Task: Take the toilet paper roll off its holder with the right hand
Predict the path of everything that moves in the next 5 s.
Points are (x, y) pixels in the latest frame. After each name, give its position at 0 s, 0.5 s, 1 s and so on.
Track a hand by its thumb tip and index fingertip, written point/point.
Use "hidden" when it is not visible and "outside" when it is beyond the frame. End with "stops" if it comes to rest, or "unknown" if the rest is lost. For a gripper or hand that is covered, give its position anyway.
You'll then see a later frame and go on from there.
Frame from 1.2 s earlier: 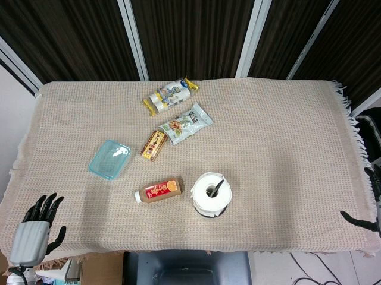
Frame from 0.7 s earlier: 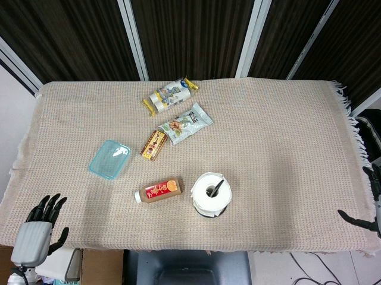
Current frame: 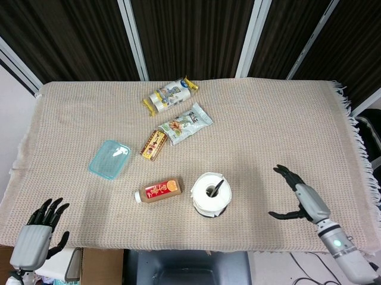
white toilet paper roll: (211, 194) (211, 194) (211, 194) (209, 192) (208, 184) (216, 162) (237, 135) (279, 156) (300, 179) (293, 188) (295, 190)
black wire roll holder: (211, 198) (211, 198) (211, 198) (209, 196) (207, 190) (207, 181) (207, 176) stops
left robot hand: (67, 232)/(68, 204) (67, 235)/(70, 209) (69, 238)/(73, 213) (69, 240)/(73, 215) (69, 242)/(73, 217) (73, 242)/(78, 218) (76, 243)/(81, 219) (75, 241)/(80, 217) (74, 240)/(79, 216) stops
right robot hand: (268, 213)/(274, 169) (238, 214)/(239, 172) (223, 213)/(221, 171) (214, 209)/(213, 170) (211, 201)/(212, 164) (219, 182)/(223, 139) (239, 160)/(251, 110) (278, 178)/(291, 135) (299, 196)/(311, 158) (298, 199)/(312, 159) (307, 198)/(322, 156)

